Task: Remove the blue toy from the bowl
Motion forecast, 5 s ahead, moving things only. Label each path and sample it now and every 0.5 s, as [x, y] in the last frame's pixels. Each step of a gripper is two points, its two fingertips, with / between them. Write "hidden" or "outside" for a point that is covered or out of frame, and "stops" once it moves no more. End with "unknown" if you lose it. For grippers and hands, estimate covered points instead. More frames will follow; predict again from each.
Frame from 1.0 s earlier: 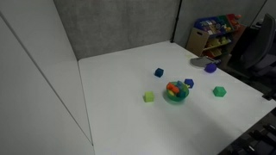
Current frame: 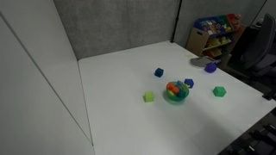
gripper: outside [266, 32]/[261, 43] [224, 44]/[219, 52] [206, 52]/[200, 58] [205, 54]/[199, 60] [198, 62]/[192, 68] [192, 70]/[185, 76] [188, 75]/[181, 81] [186, 78]/[177, 82] [183, 80]/[173, 83] [180, 82]/[175, 84]

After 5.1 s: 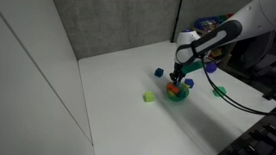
light blue toy animal: [179, 86] [176, 83] [177, 77] [190, 76] [201, 80] [201, 84] stops
gripper: [179, 82]/[175, 84] [176, 79]/[174, 80] [178, 70]/[175, 71] [193, 70]/[191, 71] [204, 75]/[202, 76] [208, 75]/[201, 78] [205, 71]/[197, 75] [204, 64]/[196, 69] [216, 61]/[207, 67] [225, 57]/[214, 63] [235, 55]/[224, 62]

